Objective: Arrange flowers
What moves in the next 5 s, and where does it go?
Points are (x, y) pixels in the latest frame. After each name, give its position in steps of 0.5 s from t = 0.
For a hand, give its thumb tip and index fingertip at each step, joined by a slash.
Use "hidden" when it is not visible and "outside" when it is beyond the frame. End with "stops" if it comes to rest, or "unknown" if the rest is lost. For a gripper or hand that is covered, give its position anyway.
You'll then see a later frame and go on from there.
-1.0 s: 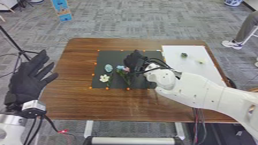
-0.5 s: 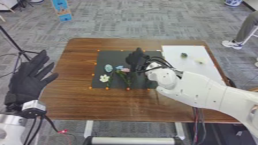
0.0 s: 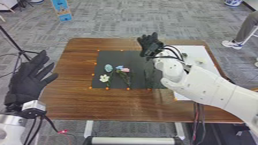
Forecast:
cream white flower head: (201, 61) hidden (201, 61) hidden (167, 48) (150, 54) (149, 60) (147, 62) (146, 65) stops
right hand: (141, 55)/(138, 39) (181, 47)/(189, 28) (196, 66)/(201, 54) (202, 69)/(200, 64) (171, 60)/(165, 52) (155, 63)/(148, 56) (150, 63)/(146, 59) (146, 66)/(144, 60) (146, 68)/(142, 60) (147, 64)/(144, 53) (161, 62)/(160, 49)

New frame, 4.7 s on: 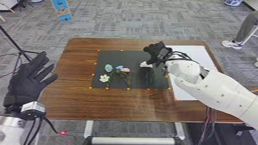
dark green flower head: (184, 55) (184, 55) (184, 55) (184, 55) hidden hidden hidden hidden hidden (156, 75) (156, 76)
right hand: (147, 63)/(144, 50) (170, 62)/(170, 48) (183, 62)/(185, 48) (180, 61)/(182, 52) (184, 63)/(182, 57) (179, 66)/(173, 61) (170, 72)/(165, 66) (161, 78)/(159, 72) (157, 81)/(156, 71) (155, 82)/(154, 69) (175, 62)/(174, 47)

